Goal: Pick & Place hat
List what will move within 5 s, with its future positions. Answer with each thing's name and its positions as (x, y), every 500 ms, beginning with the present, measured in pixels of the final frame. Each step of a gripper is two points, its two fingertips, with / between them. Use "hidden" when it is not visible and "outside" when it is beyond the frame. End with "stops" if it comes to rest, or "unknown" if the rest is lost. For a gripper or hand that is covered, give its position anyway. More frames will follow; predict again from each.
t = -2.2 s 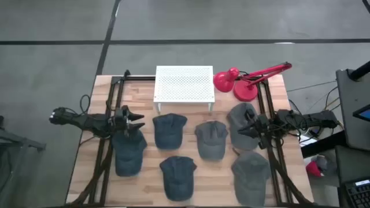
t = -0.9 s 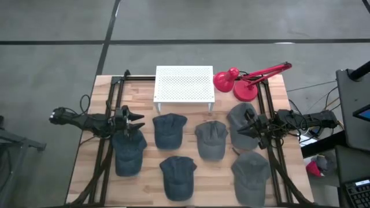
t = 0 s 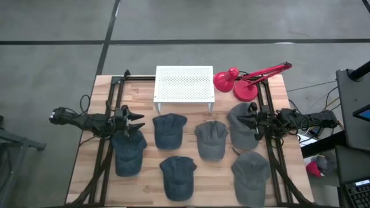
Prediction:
gray baseball cap: (243, 126) (243, 126) (243, 126) (243, 126) (243, 126) (243, 126) (243, 126) (241, 126) (241, 125) (241, 123) (230, 117)
robot's right gripper: (237, 118)/(237, 117) (234, 118)/(234, 117) (248, 120)/(249, 119) (247, 124)/(253, 122) (246, 124)/(257, 123) (244, 125)/(255, 125) (242, 123)/(253, 125) (239, 126)/(247, 127) (243, 125)/(243, 125) (245, 119)/(245, 119) (232, 116)/(232, 116)

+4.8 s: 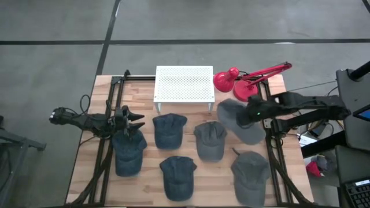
gray baseball cap: (241, 121) (217, 112) (198, 83) (193, 69) (190, 68) (190, 70) (198, 78) (199, 75) (199, 76) (198, 79) (197, 81)
robot's right gripper: (241, 118)/(241, 118) (220, 106)/(220, 106) (205, 79)/(205, 79) (201, 68)/(201, 68) (197, 70)/(197, 70) (196, 71)/(196, 71) (202, 78)/(202, 78) (205, 74)/(205, 74) (203, 75)/(203, 75) (202, 77)/(202, 77) (201, 79)/(201, 79)

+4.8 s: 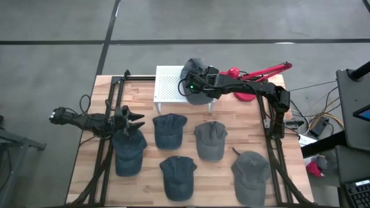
robot's right gripper: (201, 79)/(201, 79) (201, 78)/(202, 78) (200, 76)/(204, 78) (199, 76)/(205, 78) (196, 71)/(202, 73) (195, 87)/(202, 86) (207, 116)/(214, 113) (210, 132)/(216, 129) (214, 135)/(221, 132) (210, 139)/(219, 135) (208, 140)/(218, 137)

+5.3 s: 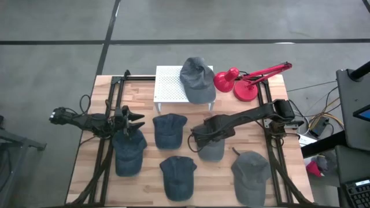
gray baseball cap: (210, 141) (209, 140) (210, 138) (210, 137) (209, 135) (201, 134) (184, 129) (185, 102) (193, 86) (197, 80) (198, 80)
robot's right gripper: (208, 141)/(218, 137) (207, 141)/(217, 139) (211, 139)/(214, 138) (213, 136)/(213, 136) (210, 134)/(210, 134) (202, 132)/(202, 132) (186, 126)/(186, 126) (188, 99)/(188, 99) (199, 84)/(199, 84) (202, 80)/(202, 80) (205, 79)/(205, 79)

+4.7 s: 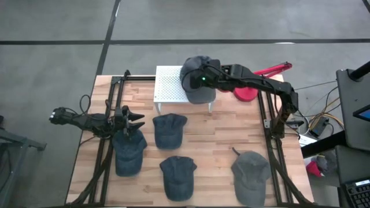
robot's right gripper: (204, 78)/(204, 78) (206, 80)/(206, 80) (205, 77)/(206, 77) (204, 80)/(205, 80) (204, 80)/(204, 80) (202, 80)/(207, 79) (202, 81)/(209, 80) (207, 94)/(212, 92) (214, 124)/(218, 119) (228, 148)/(232, 144) (241, 159)/(247, 157)

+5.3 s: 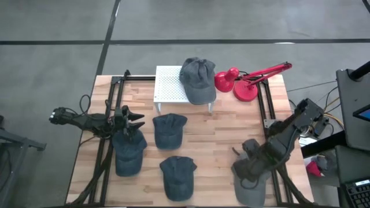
gray baseball cap with loose strap: (250, 178) (250, 178) (250, 178) (250, 178) (250, 178) (250, 178) (248, 177) (241, 171) (234, 166) (232, 163) (228, 160)
robot's right gripper: (248, 169)/(256, 166) (251, 181)/(262, 178) (252, 177)/(266, 175) (251, 180)/(264, 178) (249, 174)/(262, 173) (245, 174)/(257, 173) (245, 172)/(253, 172) (237, 167)/(239, 167) (228, 158)/(229, 158) (221, 152)/(222, 152) (214, 149)/(217, 148)

